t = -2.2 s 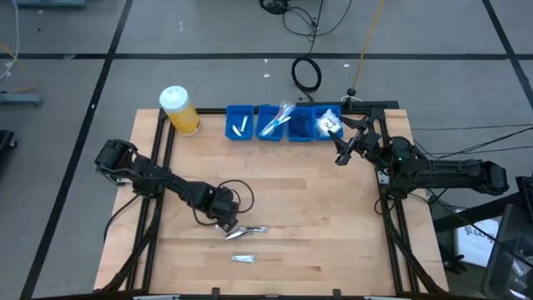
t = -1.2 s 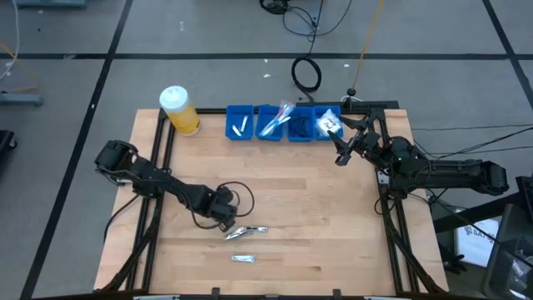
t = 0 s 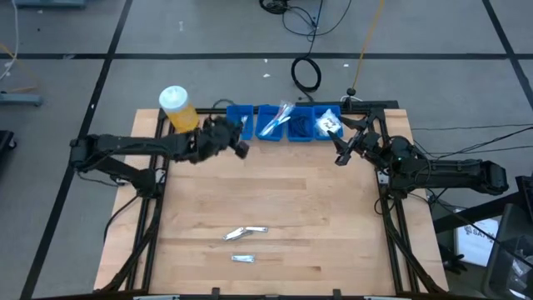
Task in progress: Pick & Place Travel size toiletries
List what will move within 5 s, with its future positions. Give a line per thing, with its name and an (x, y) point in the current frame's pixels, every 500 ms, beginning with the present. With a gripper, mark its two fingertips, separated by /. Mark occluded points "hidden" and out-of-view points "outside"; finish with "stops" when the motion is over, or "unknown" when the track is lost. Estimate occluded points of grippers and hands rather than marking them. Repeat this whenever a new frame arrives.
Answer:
silver-white toiletry tube: (234, 234) (234, 234) (234, 234) (234, 234) (234, 234) (234, 234) (234, 234) (234, 234) (236, 229) (239, 215) (245, 181)
robot's left gripper: (241, 127)/(243, 128) (237, 118)/(239, 119) (239, 122)/(241, 123) (237, 120)/(243, 123) (249, 138)/(253, 147) (245, 210)/(244, 222) (228, 232)/(229, 241) (228, 228)/(231, 235) (232, 221)/(233, 223) (238, 212)/(238, 213) (246, 180)/(246, 181)

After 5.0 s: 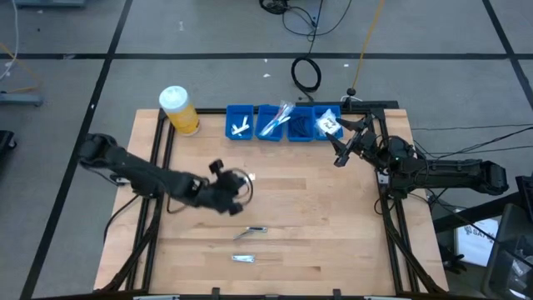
silver-white toiletry tube: (245, 181) (239, 144) (234, 107) (239, 113) (238, 114) hidden (236, 122) stops
robot's left gripper: (246, 180)/(246, 181) (243, 128)/(244, 129) (235, 109)/(236, 110) (239, 113)/(240, 114) (238, 113)/(240, 115) (235, 113)/(242, 116) (259, 150)/(262, 160) (246, 214)/(246, 226) (240, 227)/(241, 239) (240, 227)/(241, 238) (239, 231)/(239, 232)

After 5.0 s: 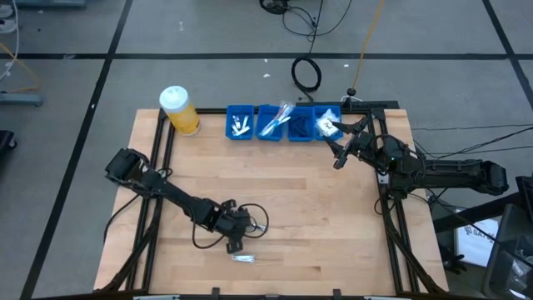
slim gray toiletry tube: (247, 230) (245, 207) hidden hidden hidden (243, 122) stops
robot's left gripper: (239, 231)/(239, 232) (245, 219)/(245, 219) (250, 159)/(250, 159) (239, 110)/(239, 110) (242, 115)/(242, 115) (243, 118)/(244, 118) (242, 117)/(245, 118) (267, 153)/(267, 155) (262, 217)/(260, 220) (266, 215)/(266, 220) (264, 209)/(263, 224)

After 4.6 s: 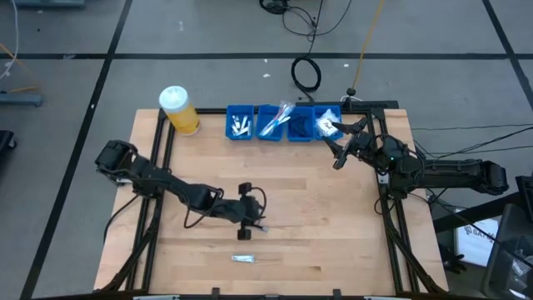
small silver tube: (258, 227) hidden hidden hidden hidden hidden hidden hidden hidden (248, 127) (248, 127)
robot's left gripper: (266, 209)/(266, 216) (264, 212)/(261, 227) (264, 220)/(260, 233) (263, 225)/(261, 232) (264, 224)/(264, 226) (268, 186)/(269, 190) (246, 115)/(248, 117) (240, 112)/(243, 112) (241, 113)/(245, 115) (243, 116)/(255, 123) (270, 139)/(275, 152)

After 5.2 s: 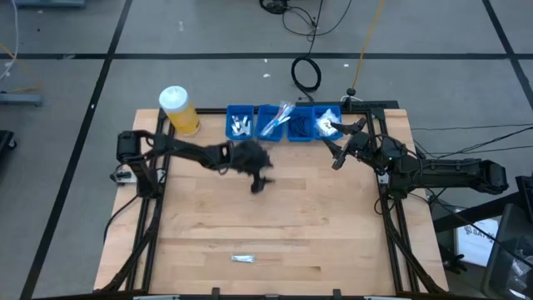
pale blue plastic-wrapped toiletry: (243, 258) (243, 258) (243, 258) (243, 258) (243, 258) (243, 257) (242, 257) (247, 247) (257, 203) (259, 144) (250, 111)
robot's left gripper: (275, 166)/(276, 180) (254, 223)/(250, 239) (243, 242)/(240, 257) (240, 248)/(238, 262) (240, 251)/(238, 264) (231, 237)/(230, 251) (238, 242)/(235, 255) (241, 242)/(240, 243) (259, 212)/(259, 216) (258, 147)/(259, 149) (247, 104)/(248, 104)

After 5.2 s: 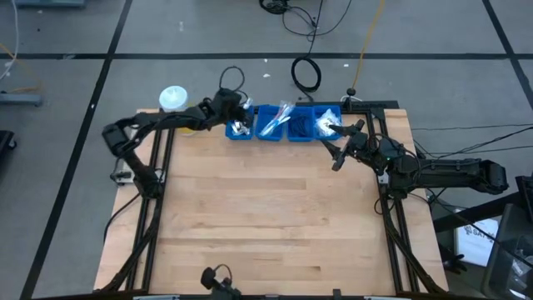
pale blue plastic-wrapped toiletry: (245, 107) (246, 114) (252, 124) (248, 126) (245, 128) stops
robot's left gripper: (246, 109)/(247, 109) (246, 116)/(247, 116) (250, 128)/(254, 129) (241, 122)/(246, 124) (238, 112)/(243, 115) (214, 138)/(216, 145) (199, 153)/(200, 159) (207, 153)/(209, 159) stops
robot's right gripper: (322, 138)/(329, 126) (322, 138)/(329, 126) (322, 138)/(329, 126) (322, 138)/(329, 126) (322, 139)/(329, 126) (323, 140)/(330, 128) (334, 147)/(339, 135) (338, 164)/(340, 151) (339, 173)/(339, 160) (334, 174)/(334, 160) (333, 173)/(334, 161)

